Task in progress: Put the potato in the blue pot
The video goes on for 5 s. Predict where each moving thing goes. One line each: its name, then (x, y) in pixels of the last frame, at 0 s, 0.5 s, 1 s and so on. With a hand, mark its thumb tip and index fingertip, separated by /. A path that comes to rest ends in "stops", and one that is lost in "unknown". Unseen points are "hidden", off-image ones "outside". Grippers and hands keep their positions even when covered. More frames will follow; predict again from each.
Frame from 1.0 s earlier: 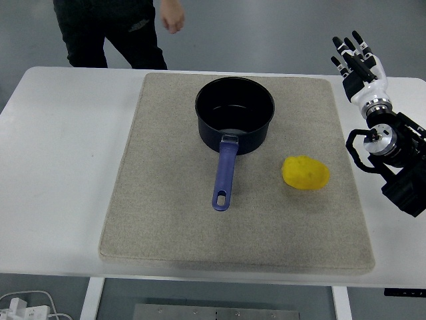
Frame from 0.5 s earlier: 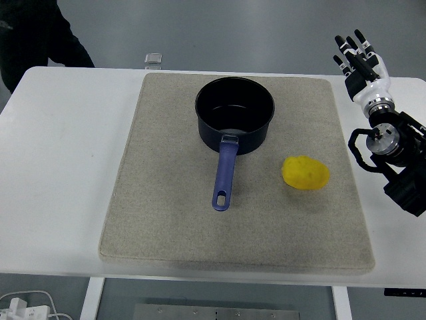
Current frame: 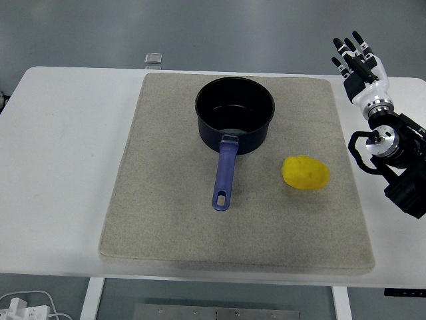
right black and white robot hand: (345, 55)/(354, 32) (338, 76)/(334, 37) (315, 127)/(305, 82) (314, 159)/(304, 114) (319, 179)/(302, 132) (307, 184)/(291, 137) (302, 188)/(287, 141) (302, 190)/(287, 144) (298, 190)/(285, 145) (296, 182)/(284, 144) (296, 180)/(287, 153)

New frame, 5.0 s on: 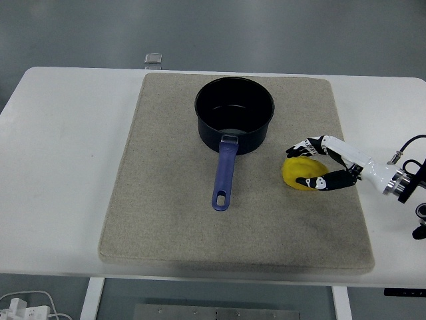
yellow potato: (306, 173) (308, 178) (308, 178) (307, 168) (301, 124) (268, 94) (230, 99) (228, 100) (231, 100) (228, 127) (228, 127)
right black and white robot hand: (296, 180)/(286, 152) (295, 183)/(294, 169) (292, 185)/(292, 173) (291, 176)/(291, 163) (284, 132)/(285, 119) (250, 103)/(250, 89) (212, 107)/(212, 94) (209, 107)/(209, 92) (212, 102)/(207, 73) (222, 81)/(232, 34) (256, 48)/(280, 11)

